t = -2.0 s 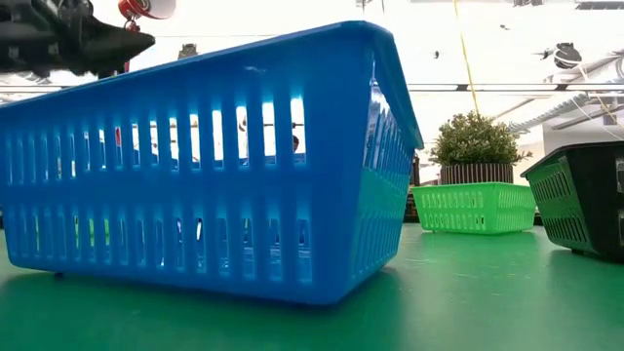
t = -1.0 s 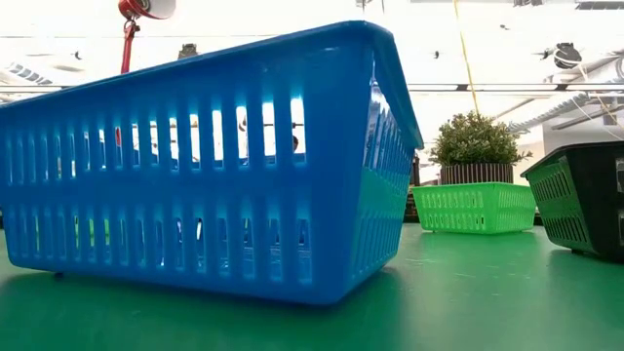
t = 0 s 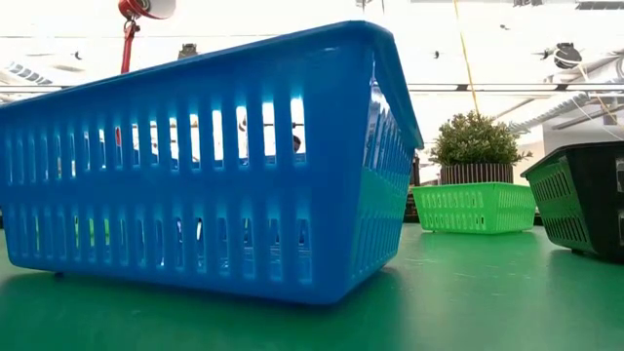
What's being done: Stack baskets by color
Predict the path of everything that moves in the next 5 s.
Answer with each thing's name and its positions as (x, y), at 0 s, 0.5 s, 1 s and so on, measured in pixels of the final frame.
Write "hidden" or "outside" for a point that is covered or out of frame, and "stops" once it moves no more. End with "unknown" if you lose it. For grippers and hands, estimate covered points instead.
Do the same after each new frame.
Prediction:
green plastic basket: (474, 208) (474, 208) (474, 208) (474, 208) (474, 208) (474, 208) (475, 207) (472, 208) (473, 207) (480, 206) (443, 114)

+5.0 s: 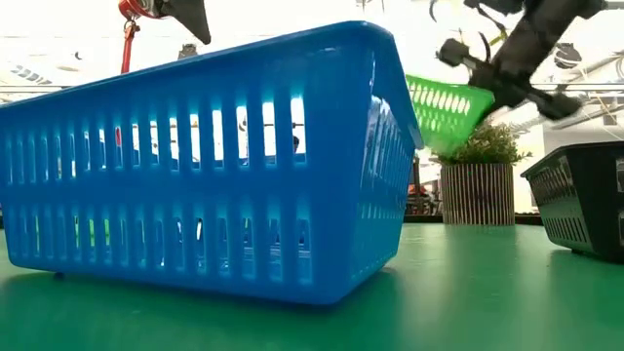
green plastic basket: (443, 114) (429, 47) (379, 41) (355, 35) (349, 28) (344, 21) (314, 10) (288, 3) hidden (259, 3) (261, 12)

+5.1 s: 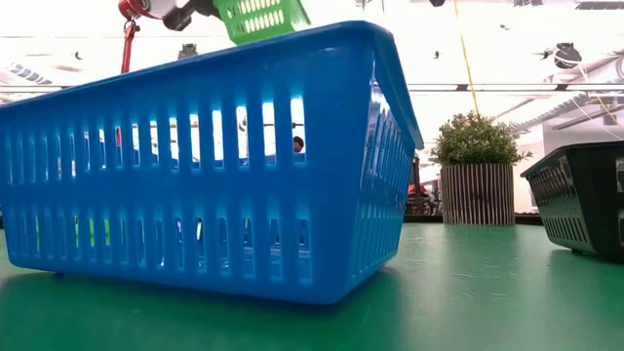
green plastic basket: (261, 15) (259, 65) (265, 117) (249, 128) hidden hidden hidden hidden hidden hidden hidden

